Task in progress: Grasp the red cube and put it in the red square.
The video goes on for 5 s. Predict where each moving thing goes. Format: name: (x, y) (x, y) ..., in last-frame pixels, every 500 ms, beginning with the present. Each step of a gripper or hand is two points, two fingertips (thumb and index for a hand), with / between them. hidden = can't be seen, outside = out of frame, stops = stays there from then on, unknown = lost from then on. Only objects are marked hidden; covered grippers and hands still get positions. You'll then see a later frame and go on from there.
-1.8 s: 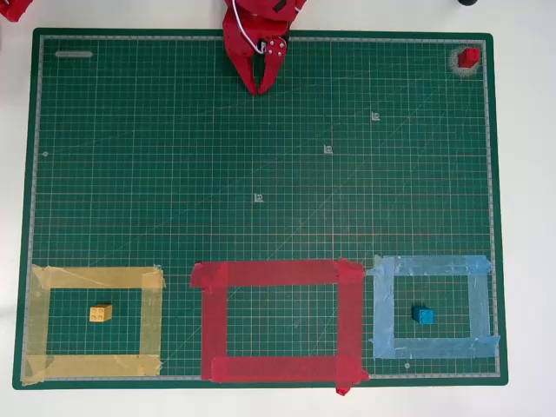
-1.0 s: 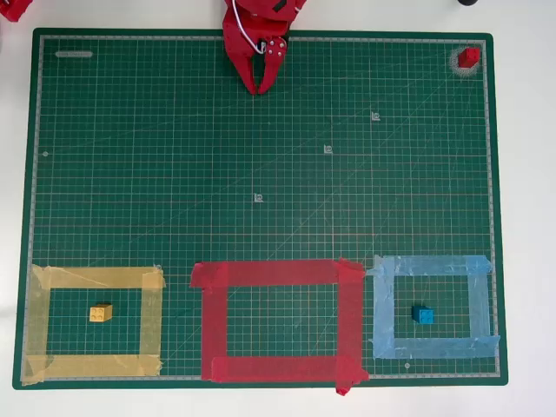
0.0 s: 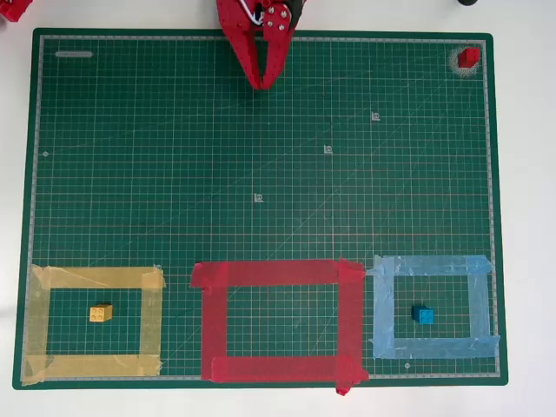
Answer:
human hand: outside outside outside outside (140, 32)/(137, 45) (155, 17)/(155, 29) (169, 3)/(173, 12) (168, 20)/(168, 33) (156, 28)/(156, 42) (129, 22)/(135, 35) (103, 16)/(114, 28)
gripper: (268, 91)/(269, 92) (406, 66)/(408, 66) (475, 54)/(477, 54) (452, 76)/(453, 76) (448, 81)/(449, 81) (470, 81)/(471, 81) (508, 58)/(509, 58) (506, 59)/(508, 58) (486, 70)/(487, 70) (465, 95)/(466, 95) (454, 70)/(456, 69)

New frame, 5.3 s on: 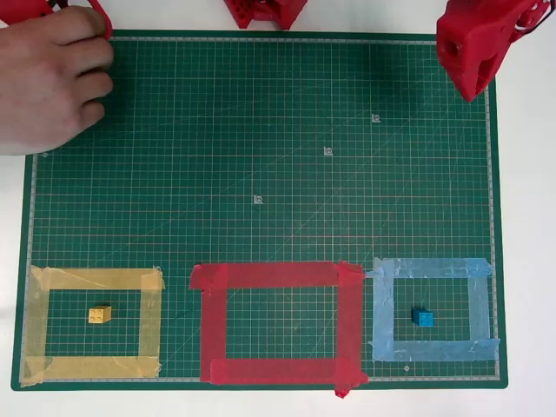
human hand: (87, 12)/(101, 23) (104, 10)/(118, 21) (122, 7)/(135, 18) (139, 4)/(152, 16) (141, 3)/(154, 13) (142, 2)/(156, 10) (148, 2)/(162, 9) (159, 2)/(173, 10) (170, 3)/(184, 10) (170, 4)/(184, 12) (172, 6)/(185, 16)
gripper: (478, 94)/(479, 93) (505, 32)/(506, 30) (479, 8)/(479, 5) (446, 34)/(449, 15) (457, 49)/(460, 30) (471, 48)/(472, 23) (470, 54)/(472, 28) (461, 57)/(462, 32) (480, 60)/(481, 35) (480, 63)/(481, 38) (479, 67)/(481, 42)

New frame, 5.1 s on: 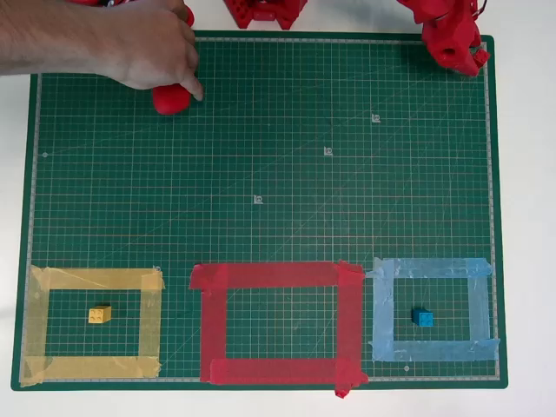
red cube: (479, 58) (478, 62) (497, 80) (477, 160) (344, 248) (267, 290) (254, 303) stops
human hand: (172, 6)/(186, 17) (174, 8)/(188, 18) (133, 19)/(150, 35) (74, 35)/(97, 63) outside outside outside outside outside outside outside
gripper: (479, 68)/(480, 43) (483, 74)/(485, 49) (487, 76)/(488, 67) (511, 183)/(519, 174) (316, 264)/(328, 260) (256, 314)/(268, 314) (252, 311)/(263, 311) (252, 309)/(264, 309) (253, 304)/(276, 304) (273, 196)/(300, 194) (263, 113)/(288, 113)

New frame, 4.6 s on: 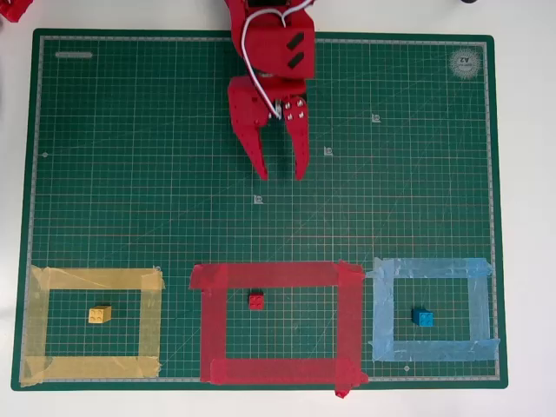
gripper: (270, 167)/(296, 165) (259, 107)/(283, 107) (249, 98)/(271, 101) (247, 96)/(269, 99) (247, 95)/(253, 96) (247, 94)/(248, 94) stops

